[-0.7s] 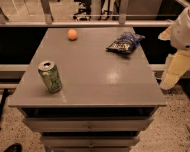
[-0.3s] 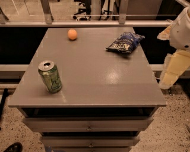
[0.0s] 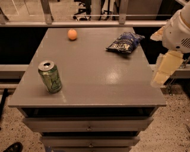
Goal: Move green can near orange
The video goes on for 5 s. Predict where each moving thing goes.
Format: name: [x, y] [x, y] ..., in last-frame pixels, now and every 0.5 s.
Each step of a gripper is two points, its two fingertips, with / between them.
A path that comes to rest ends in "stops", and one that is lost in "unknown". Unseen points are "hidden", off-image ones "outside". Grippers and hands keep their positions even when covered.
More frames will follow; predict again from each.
green soda can: [50, 77] [50, 77] [50, 77] [50, 77] [50, 77] [50, 77] [50, 77] [49, 78] [56, 69] [64, 60] [66, 58]
robot gripper: [155, 85]/[151, 37] [129, 86]/[126, 42] [112, 87]/[109, 45] [98, 88]/[98, 48] [79, 89]/[83, 51] [62, 89]/[68, 55] [50, 88]/[58, 62] [42, 86]/[51, 67] [50, 76]/[59, 59] [58, 67]/[68, 50] [60, 65]/[70, 48]

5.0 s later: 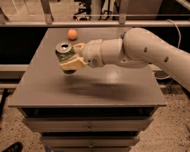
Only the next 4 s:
green soda can: [66, 58] [80, 46] [86, 36] [87, 30] [86, 29] [82, 29] stops
robot gripper: [60, 65]/[70, 48] [75, 51]/[83, 38] [80, 41]/[88, 29] [81, 34]/[89, 24] [81, 31]/[88, 23] [77, 32]/[85, 23] [75, 33]/[84, 22] [75, 35]/[87, 21] [79, 38]/[94, 20]

